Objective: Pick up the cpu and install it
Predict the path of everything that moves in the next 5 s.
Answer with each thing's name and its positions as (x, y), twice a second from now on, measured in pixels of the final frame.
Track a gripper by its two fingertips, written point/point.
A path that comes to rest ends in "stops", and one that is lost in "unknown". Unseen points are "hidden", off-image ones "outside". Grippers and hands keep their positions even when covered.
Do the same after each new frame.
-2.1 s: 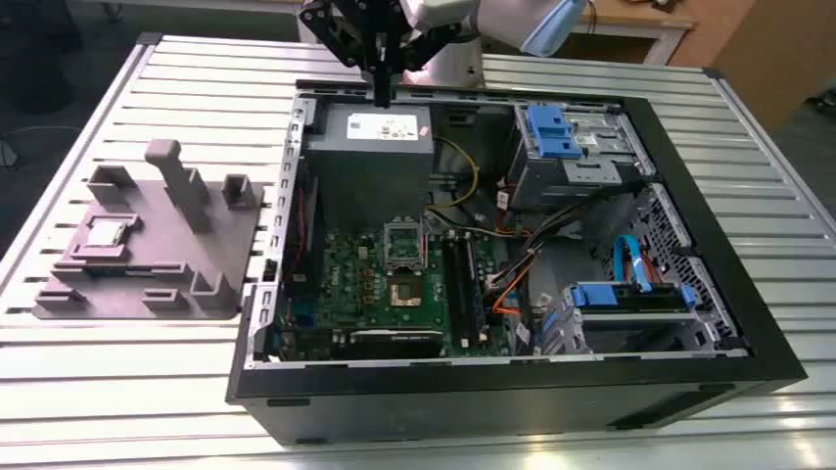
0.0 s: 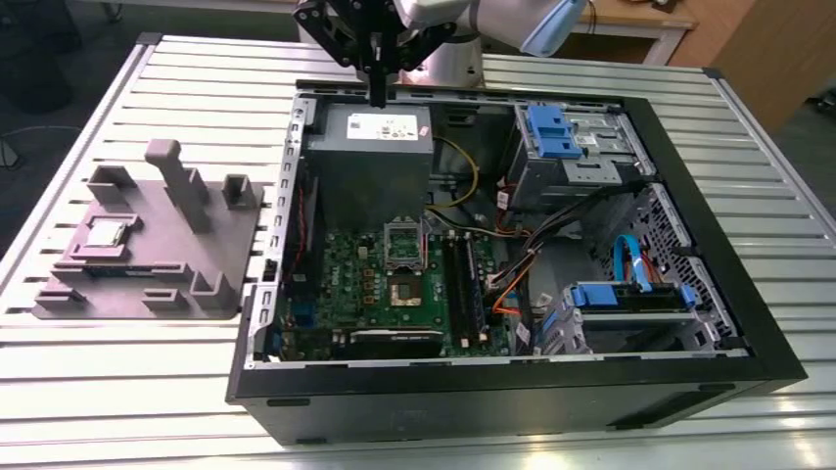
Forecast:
gripper: (380, 104)/(380, 104) (380, 104)/(380, 104) (380, 104)/(379, 104) (378, 104)/(378, 104) (376, 104)/(376, 104) (375, 104)/(375, 104) (371, 104)/(371, 104) (368, 104)/(368, 104) (366, 104)/(365, 104) stops

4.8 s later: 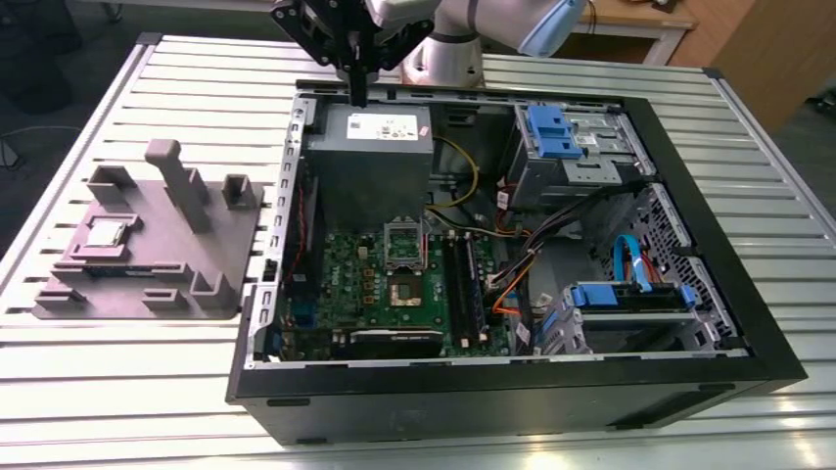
gripper: (362, 104)/(362, 104) (360, 104)/(360, 104) (358, 104)/(357, 104) (356, 104)/(356, 104) (353, 104)/(352, 103) (349, 103)/(349, 103) (346, 103)/(346, 103) (343, 103)/(343, 103) (340, 103)/(340, 103) stops

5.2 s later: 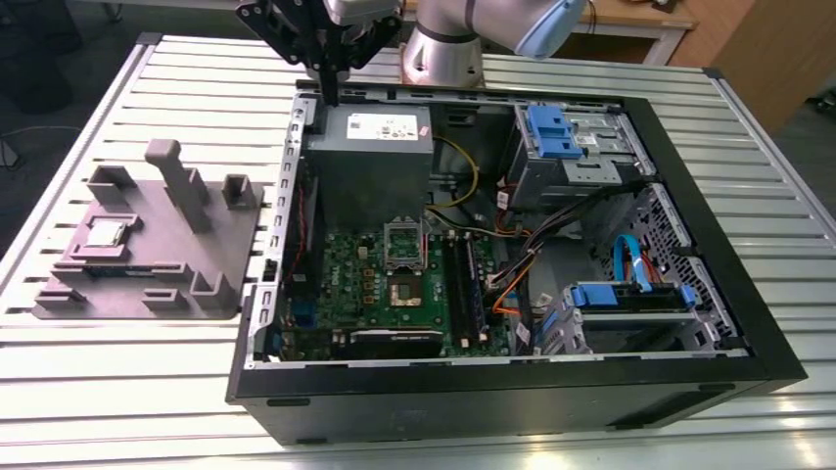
gripper: (335, 103)/(335, 103) (333, 103)/(332, 103) (330, 103)/(330, 103) (328, 103)/(328, 103) (326, 103)/(326, 103) (324, 103)/(324, 103) (322, 103)/(321, 103) (319, 103)/(319, 103) (317, 103)/(317, 103) stops

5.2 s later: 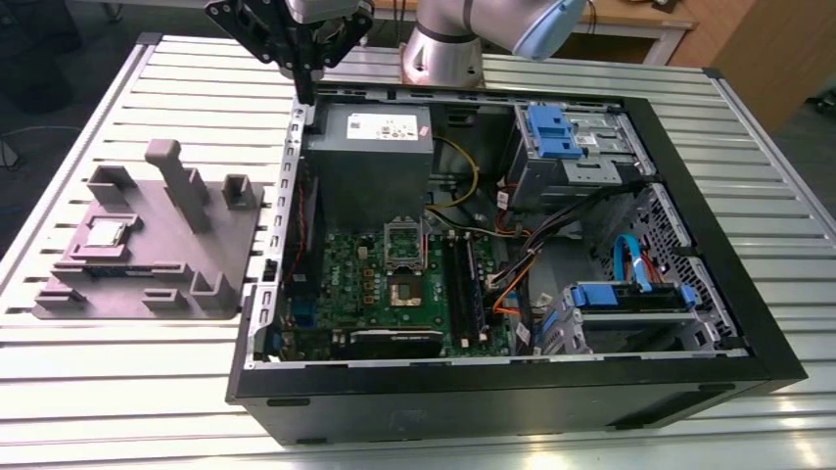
gripper: (311, 103)/(310, 103) (308, 102)/(308, 102) (305, 102)/(305, 102) (303, 102)/(302, 102) (300, 102)/(299, 102) (297, 102)/(296, 102) (294, 102)/(294, 102) (292, 102)/(291, 102) (289, 102)/(289, 102) stops

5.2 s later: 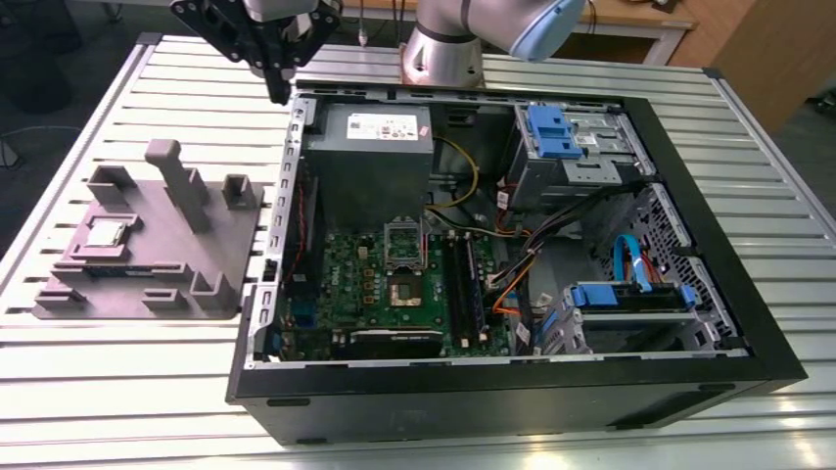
gripper: (284, 102)/(284, 102) (282, 102)/(282, 102) (280, 102)/(279, 102) (277, 102)/(277, 102) (275, 102)/(274, 102) (272, 103)/(272, 103) (270, 103)/(270, 103) (261, 103)/(261, 103) stops

